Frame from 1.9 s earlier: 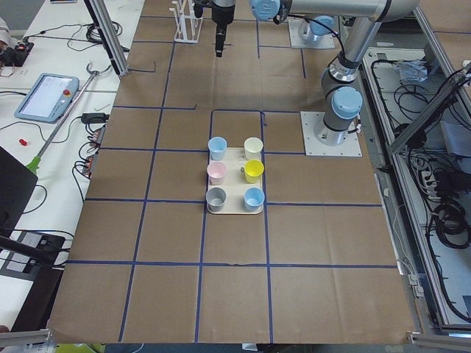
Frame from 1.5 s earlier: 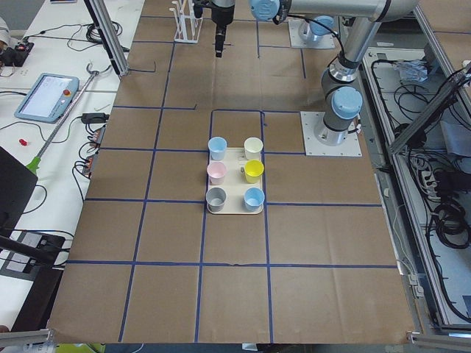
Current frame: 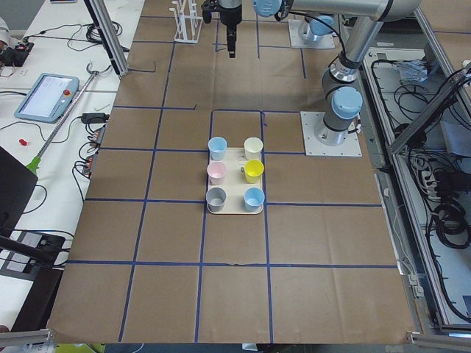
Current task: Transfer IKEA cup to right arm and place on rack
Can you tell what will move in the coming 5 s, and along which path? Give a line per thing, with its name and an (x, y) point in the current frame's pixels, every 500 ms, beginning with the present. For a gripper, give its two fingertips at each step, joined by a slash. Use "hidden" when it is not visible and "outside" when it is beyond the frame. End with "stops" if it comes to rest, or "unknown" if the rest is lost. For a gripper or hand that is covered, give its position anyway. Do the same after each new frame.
robot's left gripper: (232, 58)/(233, 43) (232, 59)/(232, 44) (225, 66)/(225, 51) (219, 82)/(220, 66) (212, 104)/(216, 88) (210, 116)/(214, 100) (209, 131)/(212, 114) (212, 139)/(214, 122) (219, 143)/(219, 126) (221, 148)/(221, 132) (220, 150)/(220, 134)

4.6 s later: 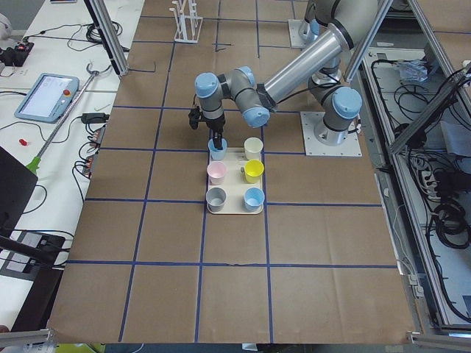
light blue cup: (218, 149) (218, 150) (217, 150) (211, 136) (200, 113) (187, 97) (176, 75) (173, 41) (180, 25) (188, 12) (190, 12)
robot's left gripper: (221, 149)/(221, 132) (219, 149)/(220, 135) (219, 144)/(219, 141) (217, 135)/(217, 134) (203, 107)/(203, 106) (188, 85)/(188, 84) (178, 71)/(178, 71) (180, 35)/(181, 35) (185, 23)/(185, 23) (197, 12)/(198, 12) (203, 10)/(204, 10)
robot's right gripper: outside outside outside outside outside/(201, 2) outside/(203, 6) outside/(208, 11) stops

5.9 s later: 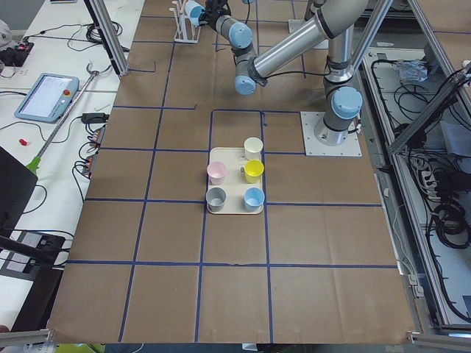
robot's left gripper: (203, 12)/(204, 11) (203, 12)/(204, 11) (203, 11)/(204, 11) (203, 11)/(204, 11) (203, 12)/(204, 11) (203, 11)/(204, 11) (196, 14)/(206, 10) (191, 18)/(207, 12) (187, 33)/(201, 23) (175, 56)/(185, 43) (171, 63)/(177, 46)
robot's right gripper: outside/(201, 14) outside/(198, 18) (186, 1)/(196, 20) (184, 2)/(194, 20) (185, 3)/(194, 21) (185, 6)/(193, 20) (185, 7)/(193, 20) (185, 6)/(192, 19) outside/(184, 8) outside outside

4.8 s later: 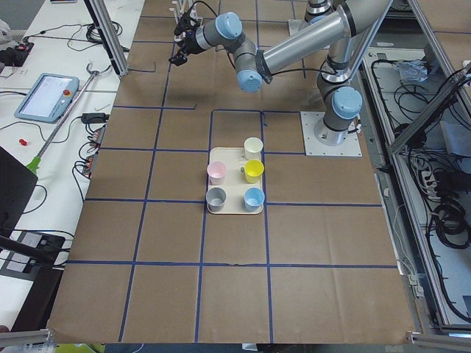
light blue cup: hidden hidden hidden hidden (168, 1) (170, 7) (172, 13) stops
robot's left gripper: (171, 61)/(178, 46) (173, 62)/(178, 46) (183, 69)/(186, 53) (203, 71)/(201, 55) (213, 59)/(211, 44) (221, 60)/(220, 47) (220, 69)/(220, 56) (232, 94)/(231, 77) (240, 107)/(239, 90) (249, 122)/(247, 104) (250, 136)/(248, 120)
robot's right gripper: outside outside outside outside outside (165, 4)/outside (167, 7)/(166, 1) (168, 7)/outside (166, 1)/outside outside outside

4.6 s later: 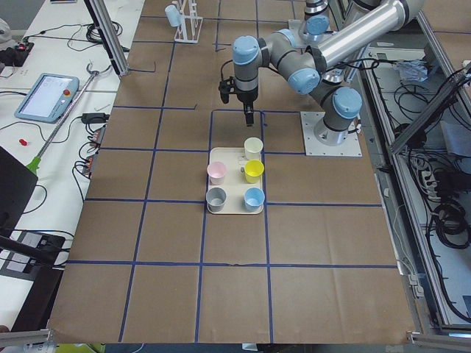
cream cup: (253, 149) (253, 149) (253, 149) (252, 150) (251, 152) (238, 142) (216, 122) (196, 99) (179, 74) (161, 49) (164, 36)
robot's left gripper: (250, 125)/(247, 108) (250, 138)/(248, 122) (250, 145)/(248, 129) (252, 149)/(250, 135) (253, 147)/(252, 144) (241, 139)/(241, 138) (221, 116)/(221, 116) (195, 91)/(195, 91) (172, 67)/(172, 66) (167, 45)/(168, 45) (170, 31)/(170, 31)

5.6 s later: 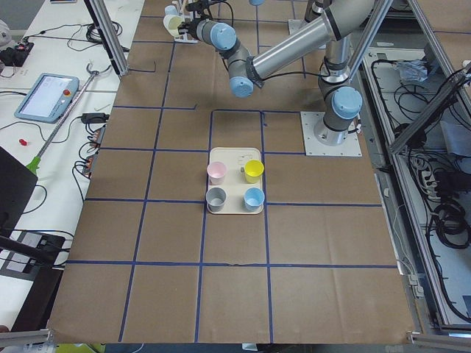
cream cup: (174, 25) (177, 21) (181, 16) (183, 15) stops
robot's left gripper: (184, 24)/(184, 24) (191, 16)/(191, 16) stops
robot's right gripper: outside outside/(197, 5) outside/(197, 12) outside/(194, 18) outside/(190, 19) (180, 2)/(187, 22) (178, 4)/(185, 24) (176, 5)/(183, 25) stops

